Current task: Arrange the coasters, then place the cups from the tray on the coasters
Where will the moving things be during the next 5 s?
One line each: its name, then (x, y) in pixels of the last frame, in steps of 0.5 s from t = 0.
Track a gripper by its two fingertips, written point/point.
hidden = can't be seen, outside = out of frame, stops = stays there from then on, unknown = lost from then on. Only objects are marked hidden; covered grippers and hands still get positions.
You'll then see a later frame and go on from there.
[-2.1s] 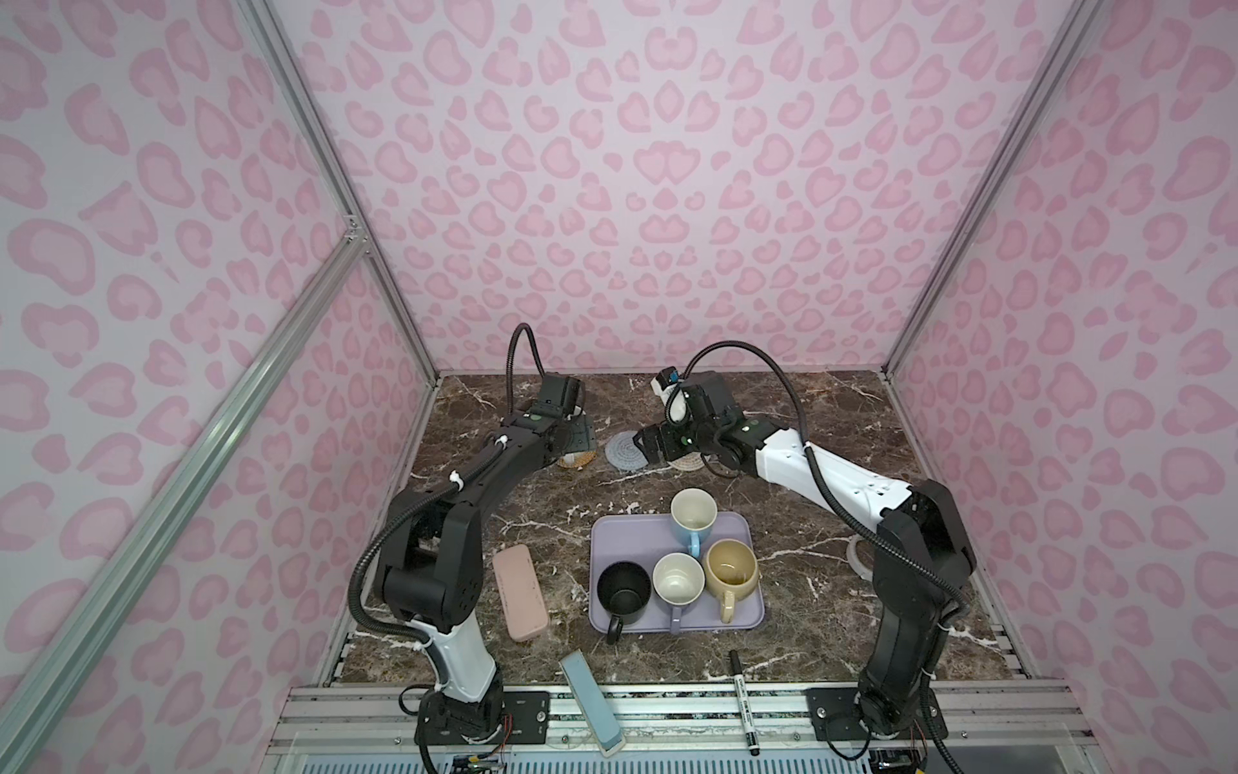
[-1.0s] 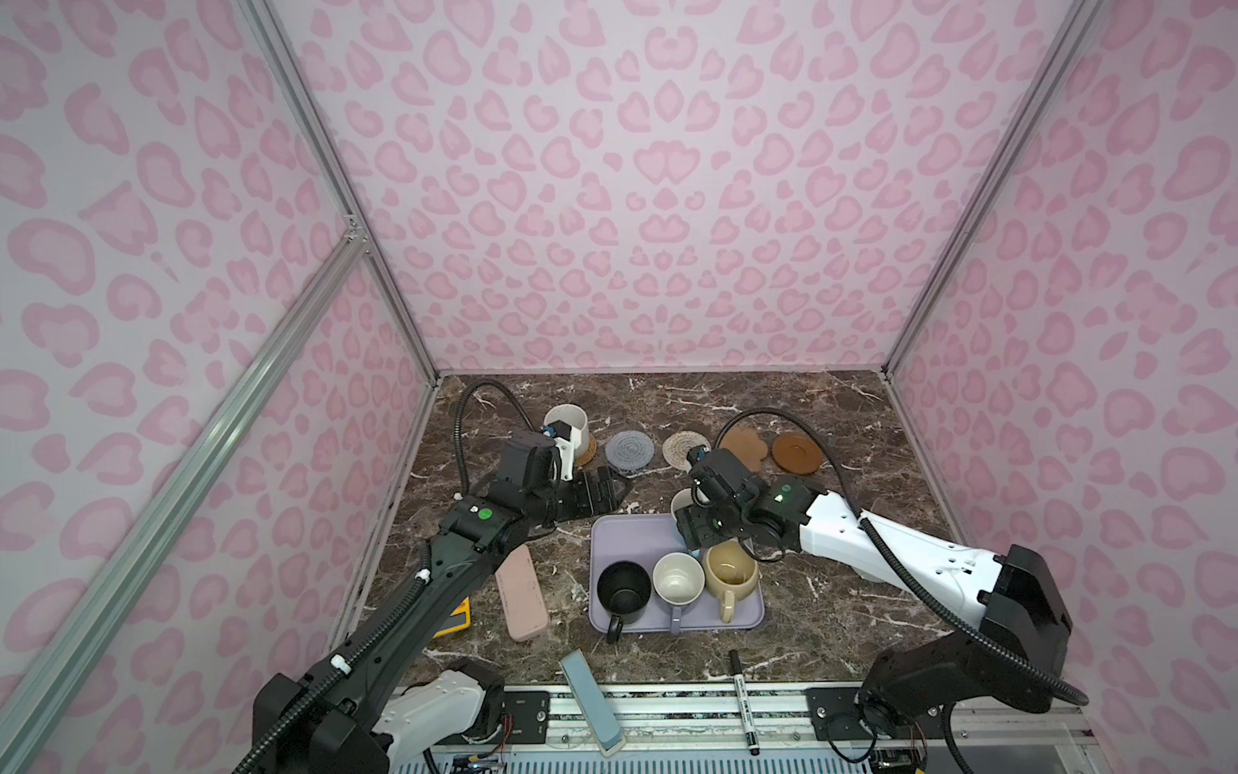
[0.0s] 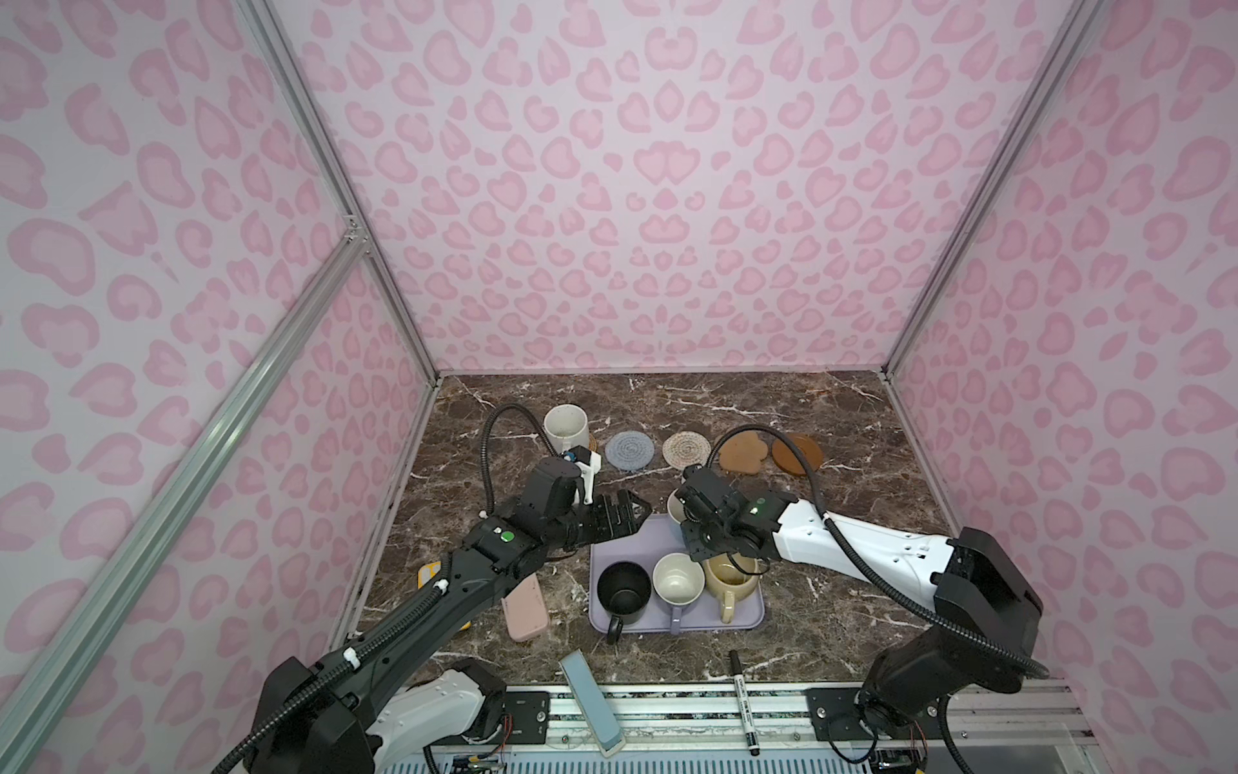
light blue cup: (689, 513) (685, 509) (683, 506) (679, 496) (662, 461) hidden hidden hidden hidden hidden hidden
robot's left gripper: (614, 516)/(650, 507) (611, 516)/(647, 506) (613, 518)/(647, 508) (613, 513)/(646, 502) (587, 487)/(621, 470) (566, 471)/(599, 449) (565, 471)/(598, 449) (566, 476)/(599, 453) stops
robot's right gripper: (688, 539)/(707, 533) (690, 536)/(701, 533) (689, 536)/(695, 534) (686, 526)/(691, 525) (659, 481)/(665, 480) (636, 454)/(641, 453) (628, 447)/(633, 447) stops

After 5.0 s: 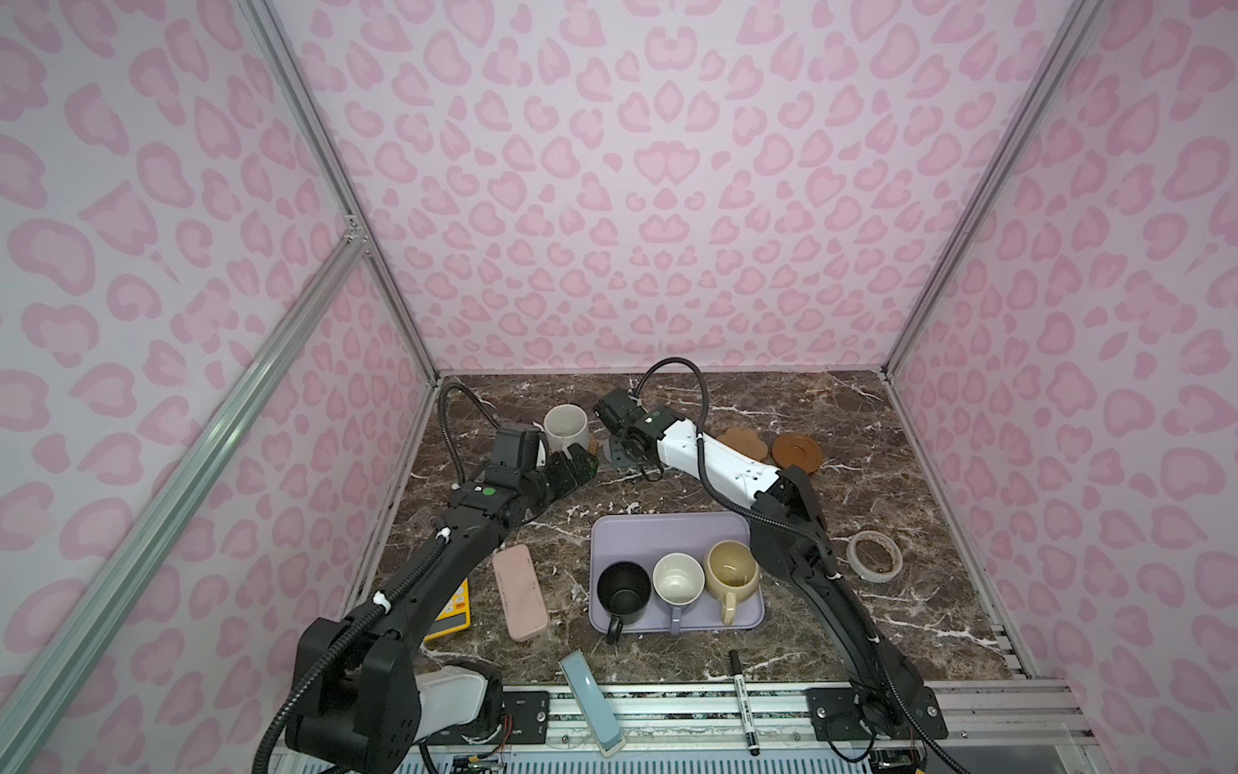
black cup: (623, 594) (623, 594) (623, 594) (623, 594) hidden (623, 584) (622, 574) (621, 545) (623, 519) hidden hidden
robot's left gripper: (563, 481)/(596, 458) (558, 490)/(595, 470) (578, 542)/(625, 538) (596, 594)/(642, 602) (612, 618)/(640, 624) (621, 618)/(632, 620) (620, 614)/(626, 615) (614, 582)/(621, 583) (633, 539)/(640, 540) (667, 491)/(673, 492) (685, 458)/(691, 458)
robot's right gripper: (625, 453)/(641, 450) (616, 450)/(663, 443) (653, 476)/(701, 468) (676, 521)/(716, 507) (683, 542)/(720, 525) (682, 554)/(715, 536) (680, 551)/(712, 534) (680, 535)/(712, 520) (699, 498)/(733, 495) (721, 455)/(754, 462) (726, 450)/(758, 459)

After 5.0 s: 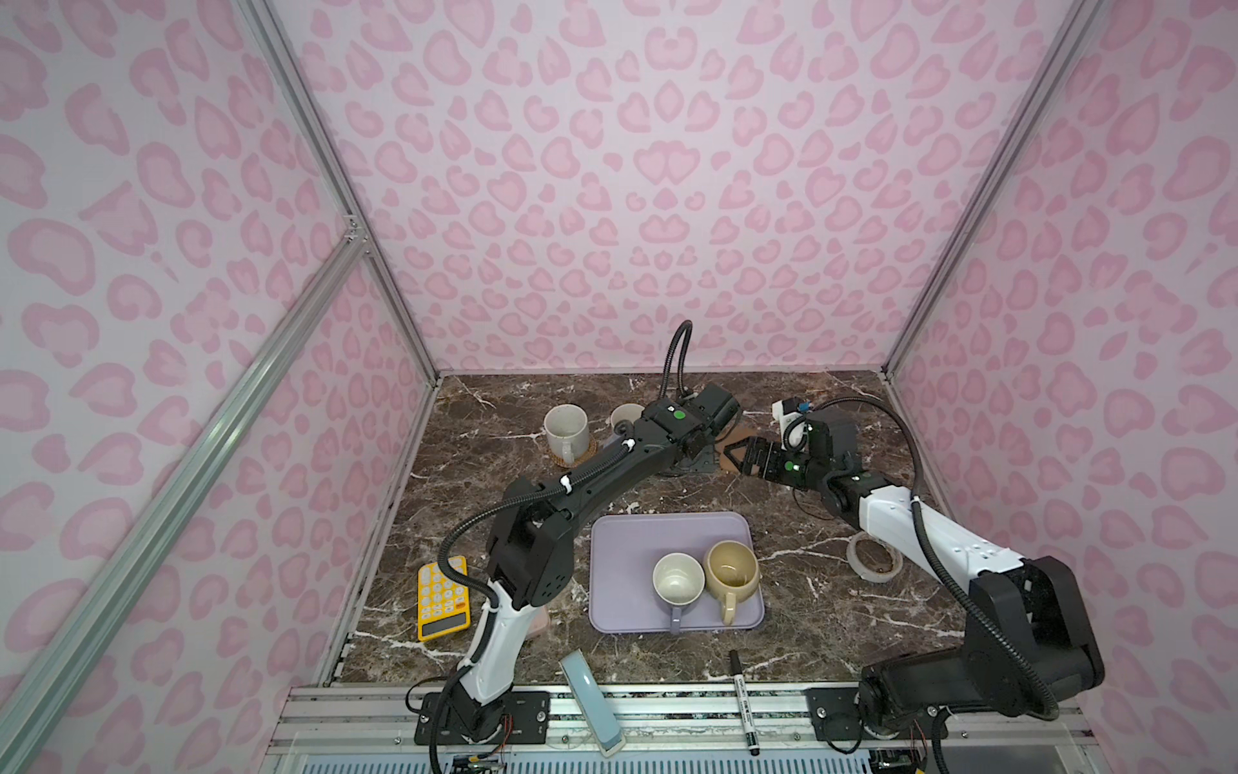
robot's left gripper: (685, 458)/(691, 458) (687, 453)/(692, 452) (691, 450)/(697, 450) (689, 452)/(694, 451) (688, 454)/(694, 454) (687, 454)/(694, 454) (672, 457)/(710, 455) (648, 459)/(696, 451) (612, 501)/(658, 492) (601, 543)/(644, 535) (599, 550)/(640, 539)
robot's right gripper: (726, 450)/(758, 459) (731, 450)/(762, 460) (731, 451)/(762, 461) (730, 452)/(761, 462) (730, 454)/(761, 465) (729, 455)/(760, 466) (729, 452)/(761, 462) (736, 463)/(776, 469) (699, 540)/(743, 524) (682, 606)/(720, 584) (658, 630)/(690, 613)

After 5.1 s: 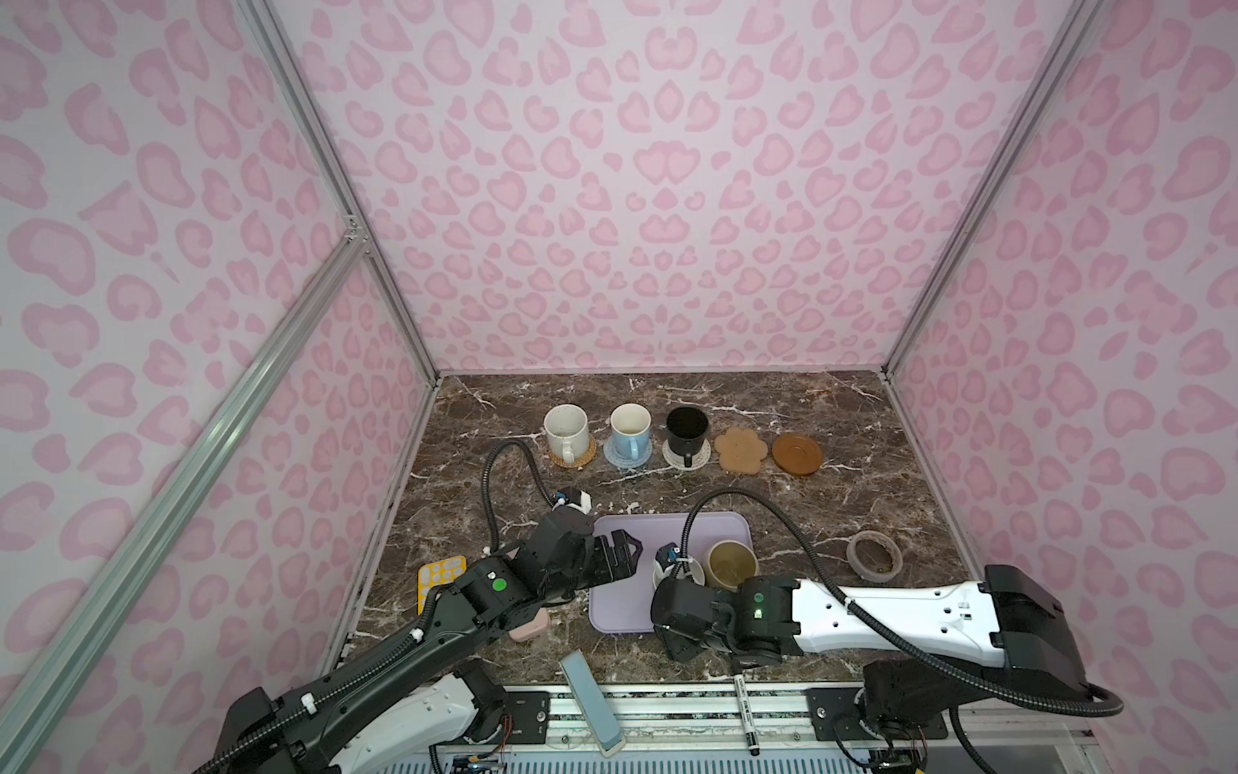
lavender cup with white inside: (677, 584) (675, 581) (671, 573) (667, 568) (660, 561) (656, 557) (652, 538) (656, 500) (690, 470) (741, 452) (756, 447)
robot's left gripper: (601, 555)/(641, 544) (600, 555)/(638, 542) (595, 555)/(633, 542) (591, 556)/(630, 542) (590, 556)/(630, 542) (580, 557)/(621, 543) (582, 544)/(621, 532) (583, 522)/(624, 511) (605, 500)/(647, 489) (638, 471)/(682, 461) (666, 451)/(710, 440)
robot's right gripper: (657, 630)/(687, 613) (660, 621)/(683, 611) (671, 605)/(684, 599) (672, 598)/(686, 592) (670, 592)/(677, 589) (665, 590)/(672, 587) (660, 571)/(667, 569) (659, 535)/(666, 533) (694, 503)/(701, 502) (740, 485)/(747, 485) (755, 477)/(761, 478)

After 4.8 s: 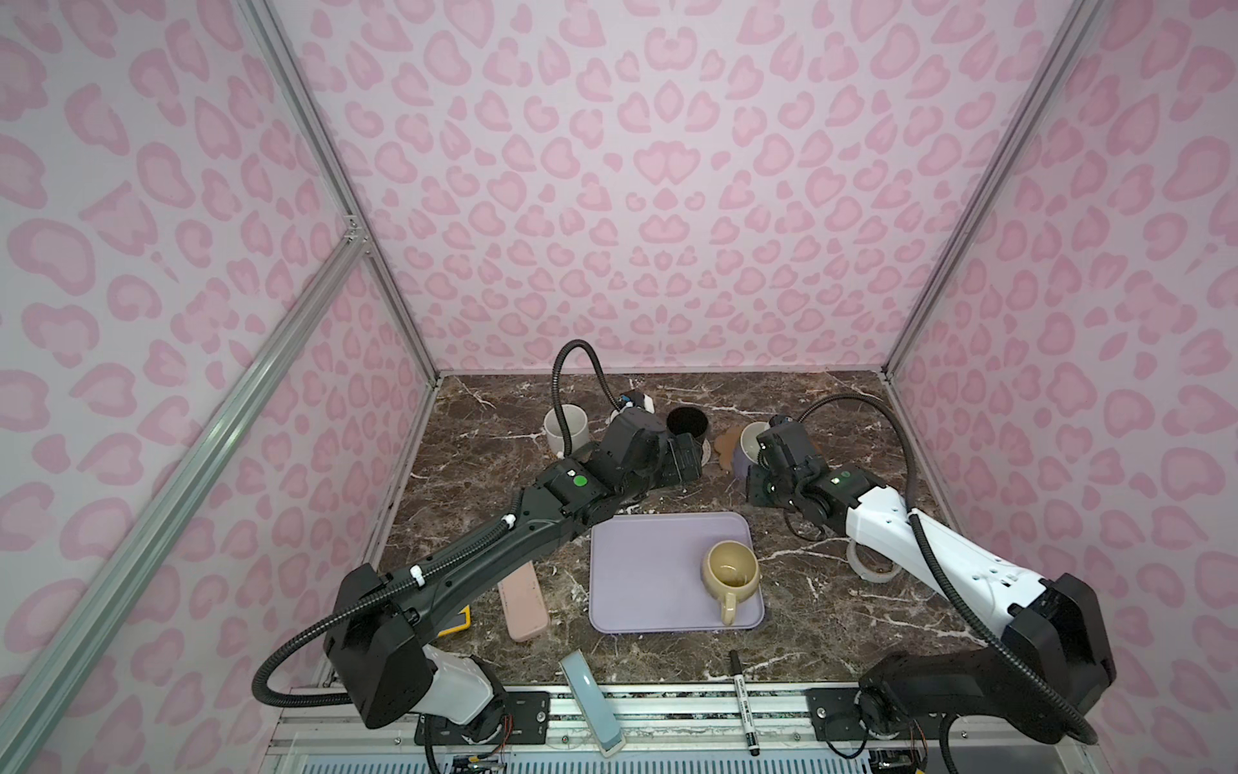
robot's left gripper: (656, 458)/(700, 447) (671, 443)/(714, 432) (674, 441)/(716, 429) (675, 438)/(717, 426) (676, 438)/(718, 426) (675, 438)/(717, 426) (656, 449)/(698, 437) (636, 492)/(676, 484) (632, 544)/(671, 540) (636, 568)/(676, 564) (635, 569)/(675, 563)
robot's right gripper: (754, 482)/(761, 482) (748, 470)/(755, 471) (742, 457)/(748, 458) (743, 455)/(750, 455) (743, 460)/(749, 460) (738, 456)/(754, 457) (733, 441)/(782, 444) (741, 482)/(793, 479) (731, 563)/(782, 549) (723, 607)/(773, 591) (717, 613)/(756, 601)

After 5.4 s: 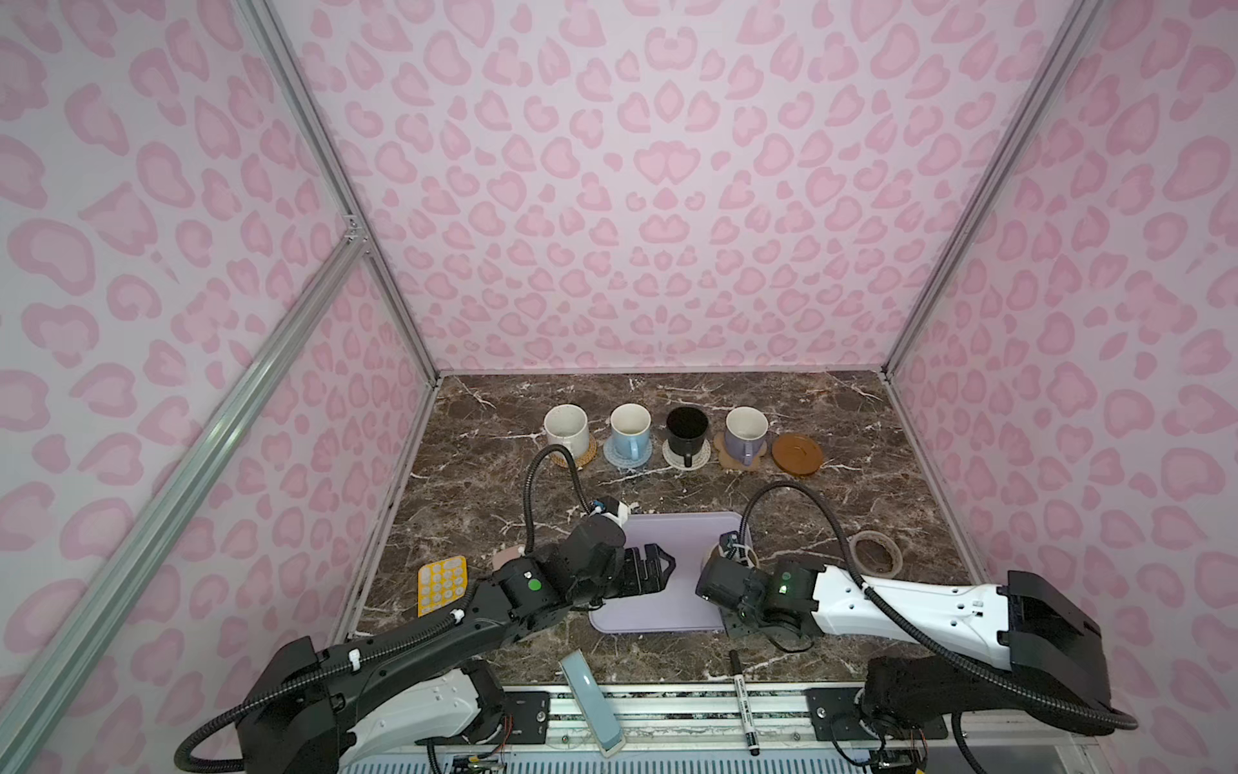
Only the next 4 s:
tan cup: (729, 575) (729, 567) (729, 561) (731, 554) (730, 546) (736, 523) (771, 491) (804, 459) (810, 439)
robot's left gripper: (635, 567)/(675, 560) (637, 567)/(676, 561) (644, 566)/(684, 559) (648, 562)/(687, 554) (648, 553)/(687, 545) (649, 530)/(691, 523) (664, 496)/(708, 491) (701, 470)/(745, 465) (726, 448)/(770, 442)
robot's right gripper: (728, 609)/(752, 602) (735, 604)/(752, 600) (736, 598)/(742, 597) (740, 592)/(748, 590) (739, 588)/(747, 586) (739, 565)/(747, 563) (772, 524)/(780, 524) (802, 494)/(810, 495) (805, 469)/(813, 471)

